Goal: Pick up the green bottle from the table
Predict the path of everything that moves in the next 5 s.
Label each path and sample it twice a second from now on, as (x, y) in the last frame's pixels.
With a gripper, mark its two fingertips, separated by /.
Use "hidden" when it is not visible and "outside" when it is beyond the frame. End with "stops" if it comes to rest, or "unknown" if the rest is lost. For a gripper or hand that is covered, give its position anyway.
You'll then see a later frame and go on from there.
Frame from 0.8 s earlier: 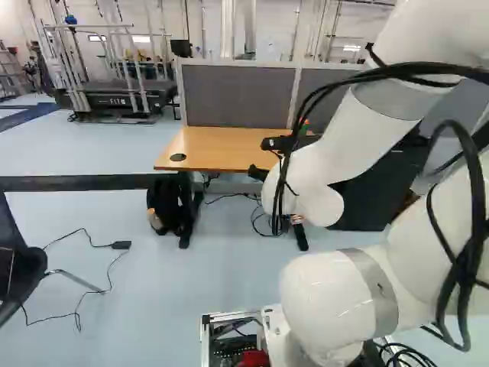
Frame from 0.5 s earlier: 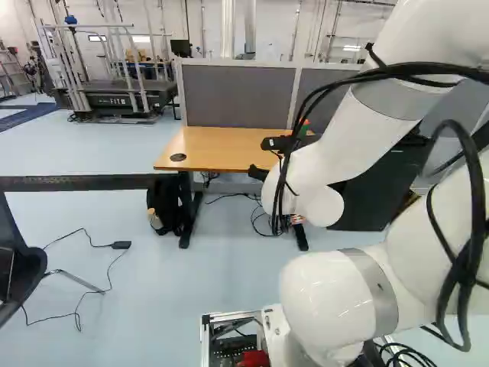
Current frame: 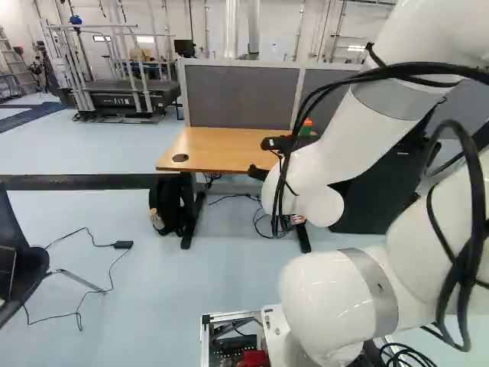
green bottle with orange cap: (305, 138) (287, 141) (282, 145) (276, 148) (274, 149) hidden hidden hidden hidden hidden hidden
robot's right gripper: (250, 163)/(283, 162) (250, 163)/(283, 162) (250, 163)/(283, 162) (250, 163)/(283, 162) (249, 161)/(282, 161) (248, 156)/(279, 156) (248, 151)/(278, 151) (249, 149)/(277, 150) (253, 145)/(280, 147) (257, 148)/(283, 151) (261, 148)/(281, 150)

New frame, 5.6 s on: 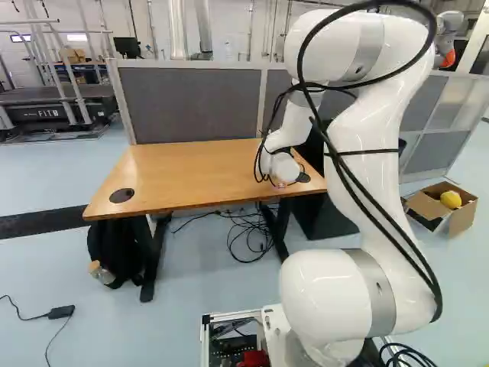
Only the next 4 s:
green bottle with orange cap: hidden hidden hidden (289, 140) (294, 143) (293, 146) (291, 149) (287, 152) (279, 157)
robot's right gripper: (266, 149)/(278, 150) (270, 147)/(283, 148) (273, 144)/(286, 146) (274, 142)/(288, 143) (278, 142)/(293, 144) (280, 146)/(296, 148) (279, 147)/(295, 149) (271, 152)/(287, 153) (260, 160)/(276, 160)

